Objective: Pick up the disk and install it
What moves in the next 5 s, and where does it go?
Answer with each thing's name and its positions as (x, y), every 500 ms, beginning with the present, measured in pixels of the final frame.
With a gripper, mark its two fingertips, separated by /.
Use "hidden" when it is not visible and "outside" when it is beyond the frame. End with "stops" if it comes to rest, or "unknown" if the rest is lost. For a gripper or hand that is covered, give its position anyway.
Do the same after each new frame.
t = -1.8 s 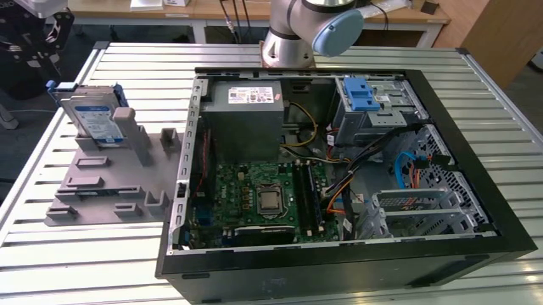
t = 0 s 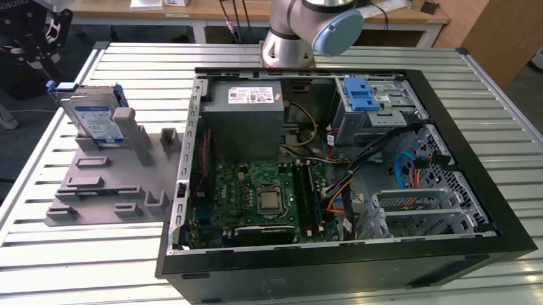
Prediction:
gripper: (59, 82)/(59, 82) (59, 82)/(59, 82) (59, 82)/(59, 82) (60, 82)/(60, 83) (60, 83)/(60, 83) (60, 84)/(60, 84) (64, 83)/(58, 88) (68, 79)/(55, 92) (71, 76)/(53, 95) (71, 79)/(56, 98) (71, 80)/(58, 99)

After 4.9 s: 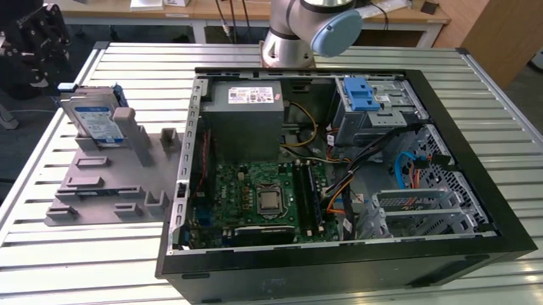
gripper: (71, 80)/(58, 99) (71, 78)/(58, 97) (72, 79)/(59, 97) (72, 81)/(60, 99) (71, 83)/(59, 102) (74, 85)/(63, 103) (76, 87)/(66, 106) (78, 90)/(68, 109) (78, 94)/(70, 109) stops

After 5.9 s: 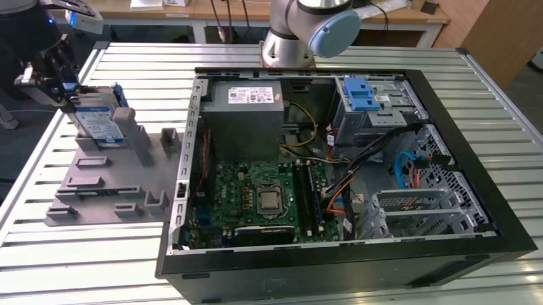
hard disk in blue caddy: (96, 114) (96, 114) (96, 114) (96, 114) (95, 113) (95, 112) (94, 111) (94, 109) (92, 105) (90, 102) (89, 100)
gripper: (82, 101)/(74, 116) (81, 102)/(75, 116) (81, 104)/(76, 114) (81, 104)/(76, 114) (81, 104)/(76, 114) (79, 102)/(74, 112) (78, 100)/(73, 110) (76, 97)/(71, 107) (75, 94)/(69, 105) (71, 89)/(65, 99) (70, 87)/(64, 97)

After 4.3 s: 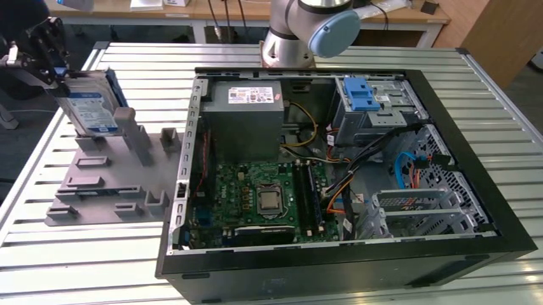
hard disk in blue caddy: (91, 103) (90, 100) (89, 99) (88, 97) (88, 95) (87, 94) (86, 92) (86, 90) stops
gripper: (72, 90)/(66, 100) (70, 88)/(64, 98) (69, 85)/(63, 95) (67, 83)/(61, 93) (66, 81)/(60, 92) (65, 79)/(59, 90) (64, 78)/(58, 88) (63, 77)/(57, 87) (62, 75)/(56, 85) stops

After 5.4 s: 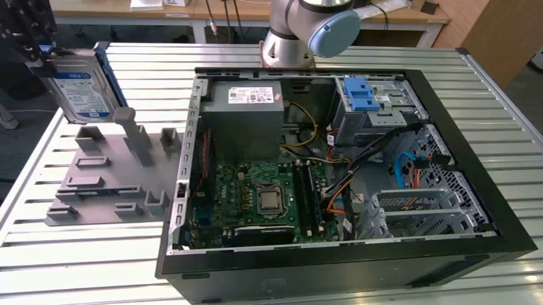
hard disk in blue caddy: (84, 86) (83, 84) (83, 83) (82, 81) (81, 79) (80, 78) (80, 76) (79, 74) (77, 72) (76, 70) (76, 68)
gripper: (59, 71)/(53, 81) (58, 69)/(52, 79) (57, 68)/(51, 78) (56, 66)/(50, 76) (55, 65)/(49, 75) (54, 63)/(47, 73) (53, 61)/(46, 71) (52, 59)/(45, 69) (50, 57)/(43, 67) (48, 54)/(41, 64) (47, 52)/(39, 62)

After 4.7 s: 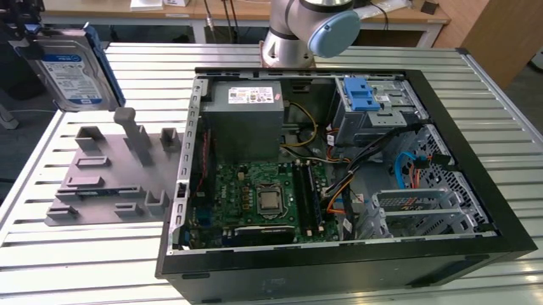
hard disk in blue caddy: (76, 69) (75, 67) (74, 65) (73, 62) (71, 58) (69, 54) (67, 49) (64, 43) (61, 38) (58, 31) (53, 22)
gripper: (48, 53)/(40, 63) (46, 51)/(39, 61) (45, 49)/(37, 59) (43, 45)/(35, 55) (41, 42)/(33, 52) (38, 37)/(30, 47) (35, 32)/(27, 42) (31, 26)/(22, 35) (27, 19)/(18, 29) (22, 11)/(12, 21) (15, 0)/(4, 9)

